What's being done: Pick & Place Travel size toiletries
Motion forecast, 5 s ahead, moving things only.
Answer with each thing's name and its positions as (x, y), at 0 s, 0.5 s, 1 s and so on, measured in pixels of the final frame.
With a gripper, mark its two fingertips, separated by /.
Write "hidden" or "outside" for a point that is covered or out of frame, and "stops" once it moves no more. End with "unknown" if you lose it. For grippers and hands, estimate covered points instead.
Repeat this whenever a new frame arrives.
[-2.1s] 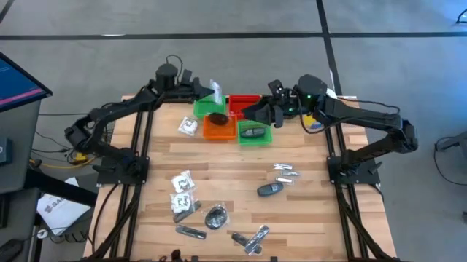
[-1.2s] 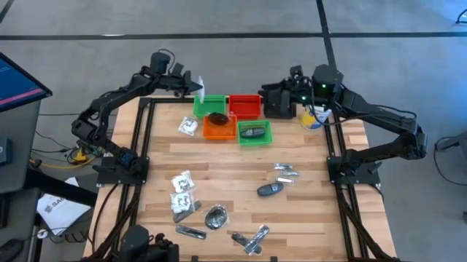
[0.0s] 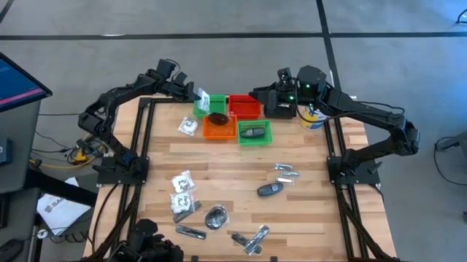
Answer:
robot's left gripper: (200, 99)/(200, 99) (199, 99)/(199, 99) (194, 104)/(194, 104) (192, 103)/(192, 103) (192, 102)/(192, 102) (192, 101)/(192, 101) (193, 102)/(193, 102) (192, 102)/(192, 102) (194, 106)/(194, 106) (190, 101)/(194, 101) (185, 94)/(189, 94)

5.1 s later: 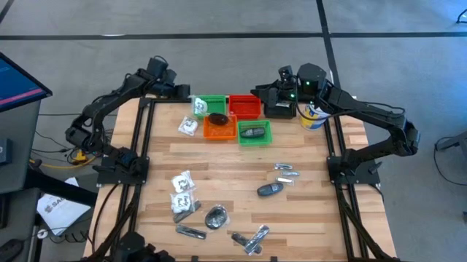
robot's left gripper: (185, 96)/(189, 96) (181, 104)/(185, 104) (187, 110)/(191, 110) (191, 118)/(194, 119) (188, 142)/(190, 144) (184, 166)/(186, 170) (191, 192)/(192, 195) (187, 225)/(188, 225) (187, 240)/(187, 240) (190, 234)/(190, 234) (196, 222)/(196, 222)
robot's right gripper: (251, 91)/(256, 88) (251, 91)/(256, 88) (254, 102)/(260, 98) (255, 105)/(262, 101) (252, 116)/(258, 113) (249, 134)/(254, 130) (250, 157)/(254, 150) (256, 182)/(257, 173) (257, 186)/(258, 176) (259, 191)/(260, 180) (259, 192)/(260, 181)

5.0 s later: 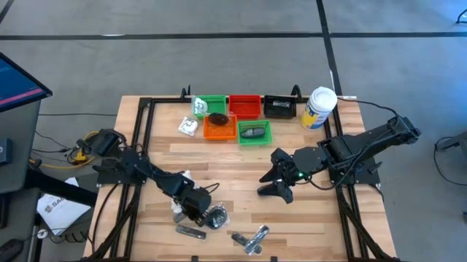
slim black wrapped comb: (190, 232) (190, 232) (190, 232) (190, 232) (195, 227) (202, 215) (208, 200) (210, 188) (211, 180) (210, 179) (213, 181)
round black item in clear wrap: (216, 217) (216, 217) (216, 217) (216, 217) (216, 217) (219, 211) (225, 197) (227, 185) (226, 176) (227, 174) (237, 187)
robot's left gripper: (196, 222)/(196, 222) (187, 223)/(187, 223) (184, 232)/(184, 232) (187, 233)/(187, 233) (191, 234)/(191, 234) (202, 216)/(202, 216) (209, 202)/(209, 202) (211, 183)/(211, 183) (214, 171)/(214, 171) (227, 174)/(227, 174) (241, 199)/(241, 199)

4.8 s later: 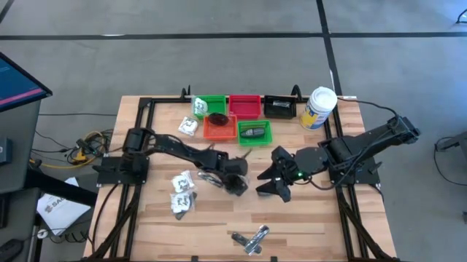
slim black wrapped comb: (210, 179) (218, 185) (213, 180) (209, 180) (210, 178) (212, 178) stops
round black item in clear wrap: (236, 183) (239, 193) (239, 196) (239, 196) (239, 196) (239, 196) (239, 197) (238, 198) (237, 201) (237, 203) (236, 205)
robot's left gripper: (237, 187)/(237, 187) (242, 201)/(242, 201) (213, 178)/(213, 178) (204, 185)/(204, 185) (220, 185)/(220, 185) (216, 186)/(216, 186) (228, 179)/(228, 179) (237, 190)/(237, 190) (233, 185)/(233, 185) (207, 164)/(207, 164) (214, 170)/(214, 170)
robot's right gripper: (257, 189)/(258, 179) (257, 190)/(258, 178) (255, 183)/(256, 169) (249, 200)/(251, 187) (246, 198)/(248, 189) (245, 191)/(246, 184) (244, 185)/(246, 178) (242, 181)/(245, 174) (242, 182)/(246, 172) stops

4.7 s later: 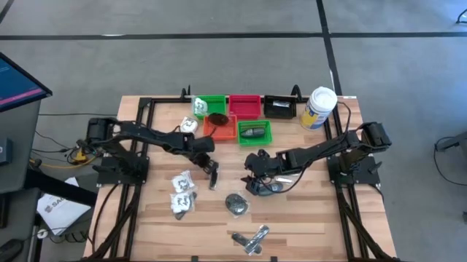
slim black wrapped comb: (214, 178) (215, 179) (217, 181) (217, 183) (224, 184) (233, 182) (237, 174) stops
robot's left gripper: (208, 164)/(208, 164) (221, 171)/(221, 171) (227, 175)/(227, 175) (220, 181)/(220, 181) (222, 188)/(222, 188) (239, 185)/(239, 185) (240, 177)/(240, 177) (230, 175)/(230, 175) (225, 178)/(225, 178) stops
robot's right gripper: (241, 179)/(245, 169) (242, 179)/(246, 170) (242, 181)/(246, 171) (242, 181)/(246, 171) (242, 183)/(246, 173) (243, 185)/(247, 175) (247, 184)/(250, 174) (248, 181)/(250, 170) (252, 186)/(251, 174) (243, 179)/(244, 168) (239, 180)/(240, 169)

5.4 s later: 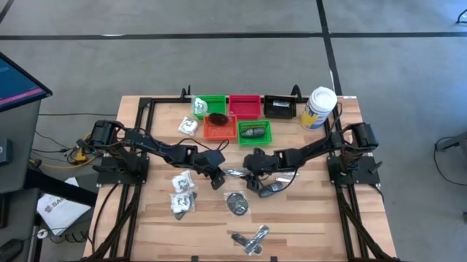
slim black wrapped comb: (236, 172) (236, 172) (236, 173) (237, 173) (236, 173) (236, 173) (236, 173) (237, 176) (237, 174) (232, 167) (229, 163)
robot's left gripper: (224, 174)/(224, 174) (222, 175)/(222, 175) (222, 175)/(222, 175) (225, 173)/(225, 173) (224, 177)/(224, 177) (224, 177)/(224, 177) (223, 177)/(223, 177) (222, 176)/(222, 176) (227, 166)/(228, 170) (227, 159)/(229, 169) (227, 160)/(228, 168)
robot's right gripper: (240, 178)/(243, 167) (241, 177)/(243, 167) (242, 177)/(245, 167) (242, 177)/(245, 167) (242, 178)/(245, 168) (242, 182)/(245, 173) (242, 182)/(245, 175) (245, 180)/(245, 180) (244, 173)/(244, 173) (237, 166)/(237, 166) (235, 163)/(235, 163)

